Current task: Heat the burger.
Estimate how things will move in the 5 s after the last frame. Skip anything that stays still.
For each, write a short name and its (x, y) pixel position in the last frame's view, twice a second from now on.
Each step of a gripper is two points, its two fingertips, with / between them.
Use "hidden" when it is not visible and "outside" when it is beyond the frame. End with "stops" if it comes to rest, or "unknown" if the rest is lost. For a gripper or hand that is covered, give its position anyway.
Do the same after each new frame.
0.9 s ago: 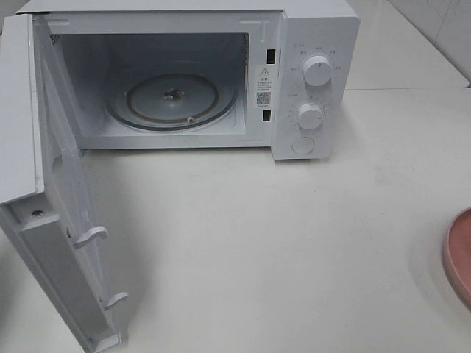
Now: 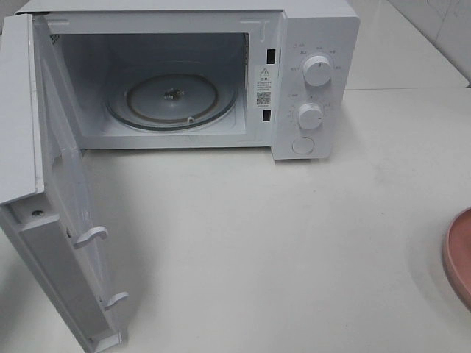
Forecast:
white microwave door: (54, 174) (94, 155) (130, 136) (150, 117) (157, 102) (158, 95) (158, 90) stops
black robot gripper: outside outside (113, 136)/(116, 176) (162, 117)/(171, 150) (200, 92)/(215, 116) (224, 82)/(242, 107) (235, 78)/(253, 96) (197, 94)/(223, 104) (116, 127)/(164, 142) (34, 160)/(106, 180) outside

